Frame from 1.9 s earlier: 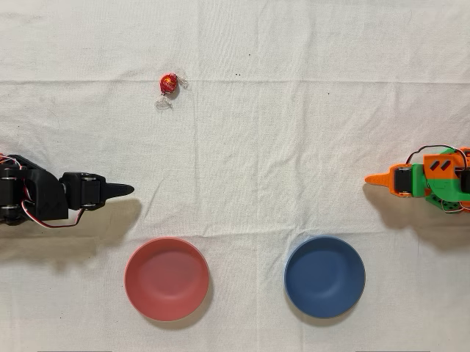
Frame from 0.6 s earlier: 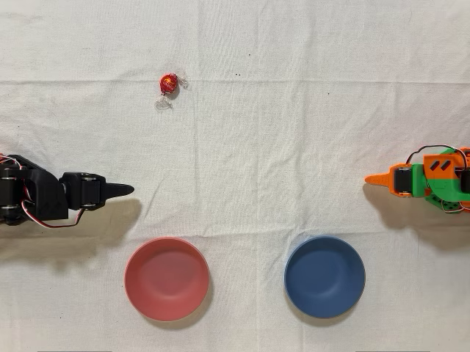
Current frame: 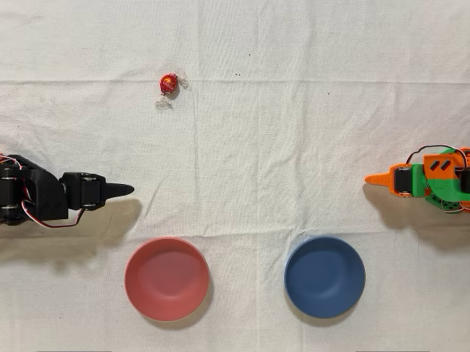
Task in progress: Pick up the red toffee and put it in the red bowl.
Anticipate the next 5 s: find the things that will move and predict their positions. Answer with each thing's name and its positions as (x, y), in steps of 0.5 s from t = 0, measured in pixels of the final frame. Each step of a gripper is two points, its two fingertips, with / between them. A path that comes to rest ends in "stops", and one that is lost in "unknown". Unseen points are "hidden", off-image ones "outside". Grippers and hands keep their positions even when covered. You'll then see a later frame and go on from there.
gripper: (132, 189)/(132, 189) (132, 189)/(132, 189) (128, 190)/(128, 190) (129, 191)/(129, 191) (146, 150)/(146, 150) (157, 120)/(157, 120) (153, 89)/(153, 89) (162, 87)/(162, 87) (164, 90)/(176, 82) (155, 99)/(174, 87) (151, 83)/(171, 67)

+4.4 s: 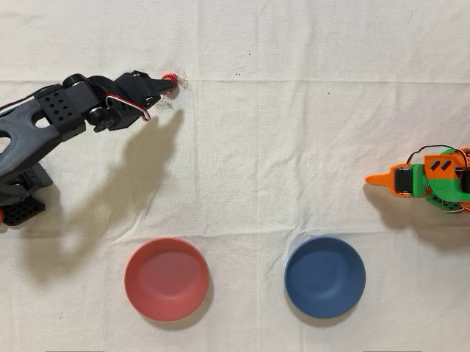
red wrapped toffee: (169, 84) (169, 84) (169, 84) (169, 83) (171, 83) (170, 83) (170, 83) (171, 83) (171, 82) (168, 115) (167, 145)
gripper: (156, 100)/(175, 87) (151, 86)/(170, 70) (157, 81)/(175, 65) (160, 84)/(179, 68) (166, 88)/(184, 73) (165, 90)/(183, 75) (166, 91)/(182, 77) (168, 91)/(178, 83) (164, 94)/(174, 85) (162, 117)/(173, 110) (164, 139)/(175, 134)

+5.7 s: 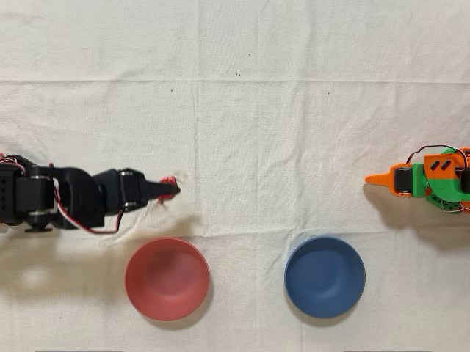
red wrapped toffee: (167, 188) (163, 235) (159, 262) (162, 270) (165, 277) (174, 275) (178, 273) stops
gripper: (167, 193)/(178, 191) (161, 239)/(172, 240) (157, 264)/(167, 268) (158, 272)/(169, 276) (163, 279)/(174, 284) (160, 281)/(179, 291) (155, 285)/(182, 298) (163, 281)/(170, 283) (163, 212)/(163, 212) (138, 182)/(138, 182) (138, 181)/(138, 181)

